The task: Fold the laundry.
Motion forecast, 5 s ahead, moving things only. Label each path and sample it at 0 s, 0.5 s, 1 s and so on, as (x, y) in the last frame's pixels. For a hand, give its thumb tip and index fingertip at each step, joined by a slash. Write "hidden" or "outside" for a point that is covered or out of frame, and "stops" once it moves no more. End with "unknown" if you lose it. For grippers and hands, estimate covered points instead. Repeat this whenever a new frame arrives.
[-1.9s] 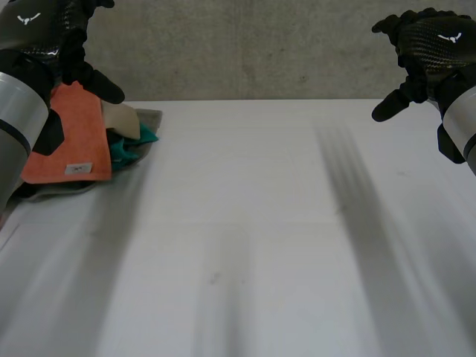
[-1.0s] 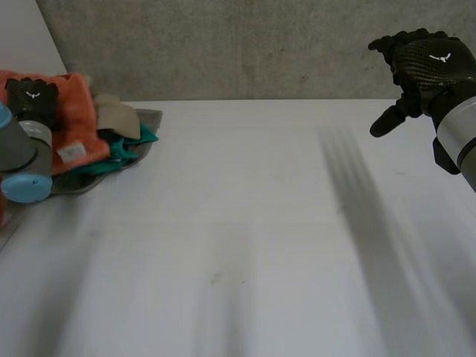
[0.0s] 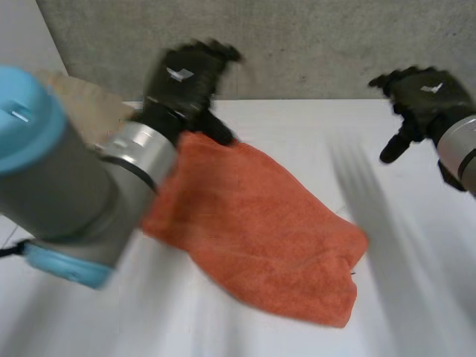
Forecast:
orange towel: (239, 222) (232, 213) (232, 210) (260, 187) (276, 206) (282, 207) (269, 175) (300, 197) (306, 50) (292, 103) (281, 172)
left robot hand: (230, 141)/(240, 58) (106, 152)/(123, 127) (123, 165)/(136, 142) (123, 109)/(138, 82) (156, 168)/(174, 137) (166, 160)/(183, 129) (157, 107)/(166, 83) (146, 162)/(156, 140) outside outside (115, 149)/(118, 125)
right robot hand: (383, 159)/(370, 84) (285, 329)/(243, 252) (290, 300)/(266, 256) (356, 176)/(337, 131) (375, 161)/(359, 109) (381, 224)/(358, 176) (390, 213)/(374, 182) (436, 169)/(411, 144) outside outside (413, 218)/(407, 189)

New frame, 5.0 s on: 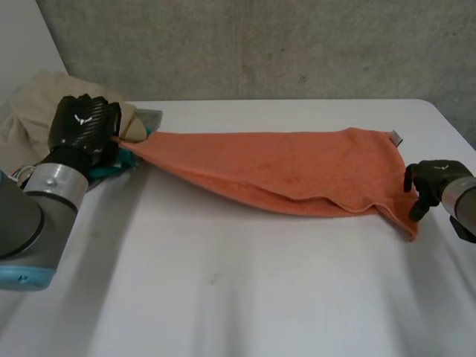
orange towel: (281, 172) (281, 172) (284, 189) (293, 211) (296, 219) (295, 218) (336, 225) (297, 224) (285, 224) (275, 226) (262, 227)
left robot hand: (115, 149)/(118, 125) (113, 141)/(118, 118) (103, 229)/(115, 202) (127, 196)/(141, 169) (147, 176)/(163, 138) (156, 186)/(179, 131) (150, 188)/(175, 121) (150, 192)/(177, 122) (228, 210)/(261, 145) (236, 220)/(266, 155) (222, 227)/(248, 160)
right robot hand: (413, 218)/(407, 189) (393, 225)/(388, 193) (457, 225)/(438, 197) (441, 197)/(423, 170) (433, 183)/(416, 140) (447, 216)/(435, 184) outside (266, 265)/(213, 215) (359, 256)/(329, 217) (361, 249)/(337, 205) (334, 242)/(311, 189)

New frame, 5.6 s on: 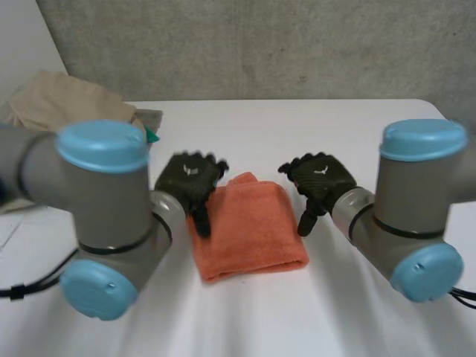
orange towel: (246, 228) (246, 228) (272, 183) (440, 144) (445, 152) stops
beige shorts: (59, 134) (59, 134) (59, 134) (59, 134) (59, 134) (59, 131) (147, 174) (243, 221) (247, 209) (285, 171) (287, 177)
left robot hand: (205, 235)/(225, 167) (259, 230)/(332, 152) (257, 228)/(327, 149) (265, 219)/(343, 136) (238, 149)/(282, 58) (91, 127)/(100, 90) (145, 142)/(156, 92) (225, 167)/(247, 95) (162, 185)/(177, 146) (205, 166)/(215, 124) (223, 185)/(239, 121)
right robot hand: (302, 234)/(280, 170) (286, 271)/(274, 205) (309, 184)/(306, 152) (461, 155)/(471, 120) (464, 123)/(474, 68) (365, 213)/(337, 150) (361, 219)/(332, 151) (369, 214)/(347, 143) (312, 237)/(283, 176) (339, 119)/(324, 74) (350, 182)/(338, 121)

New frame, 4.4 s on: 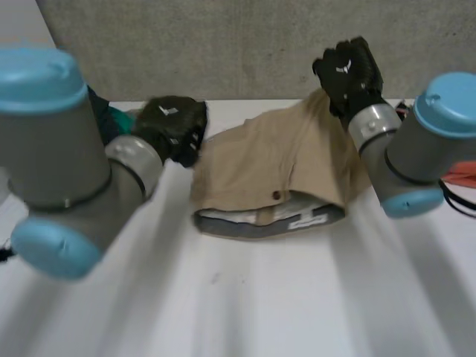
beige shorts: (284, 170) (287, 177) (287, 180) (284, 196) (284, 203) (287, 204) (282, 181) (270, 142) (259, 103) (261, 139) (272, 225)
left robot hand: (193, 158)/(203, 128) (233, 188)/(246, 117) (199, 186)/(228, 141) (244, 233)/(272, 189) (209, 239)/(237, 176) (187, 241)/(208, 189) (190, 215)/(205, 182) (181, 163)/(193, 133) (172, 110)/(181, 83) (171, 145)/(186, 116) (176, 239)/(203, 203)
right robot hand: (332, 110)/(315, 71) (354, 163)/(343, 103) (341, 223)/(324, 164) (349, 150)/(335, 107) (351, 173)/(347, 123) (308, 249)/(318, 192) (288, 241)/(298, 189) (299, 179)/(301, 136) (311, 118)/(304, 84) (327, 150)/(315, 124) (346, 245)/(331, 227)

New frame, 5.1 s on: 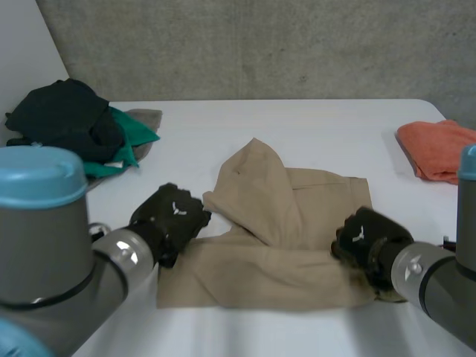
beige shorts: (274, 242) (283, 140) (292, 39) (257, 146) (266, 186) (279, 181) (280, 189) (285, 192) (302, 203) (280, 205) (275, 206)
left robot hand: (177, 257)/(206, 221) outside outside (169, 160)/(183, 123) (169, 223)/(190, 185) (207, 153)/(223, 117) (231, 135)/(250, 73) (216, 175)/(239, 98) (207, 164)/(230, 82) (239, 142)/(261, 63) (246, 149)/(269, 72)
right robot hand: (350, 264)/(335, 247) outside outside (333, 153)/(317, 126) (350, 207)/(329, 181) (348, 165)/(334, 138) (353, 155)/(343, 116) (361, 218)/(352, 198) (352, 185)/(334, 147) (345, 178)/(327, 110) (336, 188)/(315, 118)

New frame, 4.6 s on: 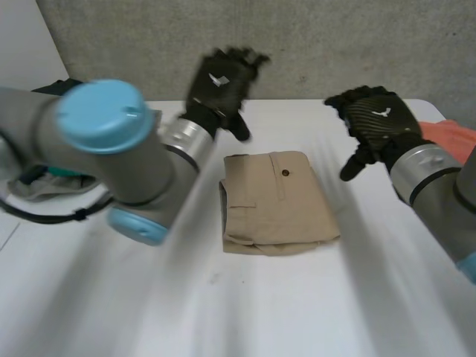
beige shorts: (276, 205) (275, 206) (275, 204) (277, 189) (312, 161) (444, 105) (448, 147) stops
dark navy shorts: (63, 128) (63, 128) (63, 128) (63, 128) (63, 128) (63, 128) (63, 128) (65, 128) (72, 116) (149, 138) (231, 225)
left robot hand: (245, 138)/(268, 59) (247, 152)/(270, 75) (251, 168)/(281, 91) (270, 184)/(326, 102) (285, 189)/(361, 100) (285, 161)/(354, 62) (260, 170)/(317, 86) (148, 152)/(174, 101) (65, 112)/(68, 86) (155, 112)/(168, 75) (208, 211)/(231, 165)
right robot hand: (344, 177)/(326, 103) (334, 190)/(312, 122) (324, 199)/(300, 138) (313, 187)/(298, 140) (303, 178)/(296, 141) outside outside outside (347, 222)/(310, 162) (366, 210)/(334, 148) (348, 237)/(321, 171)

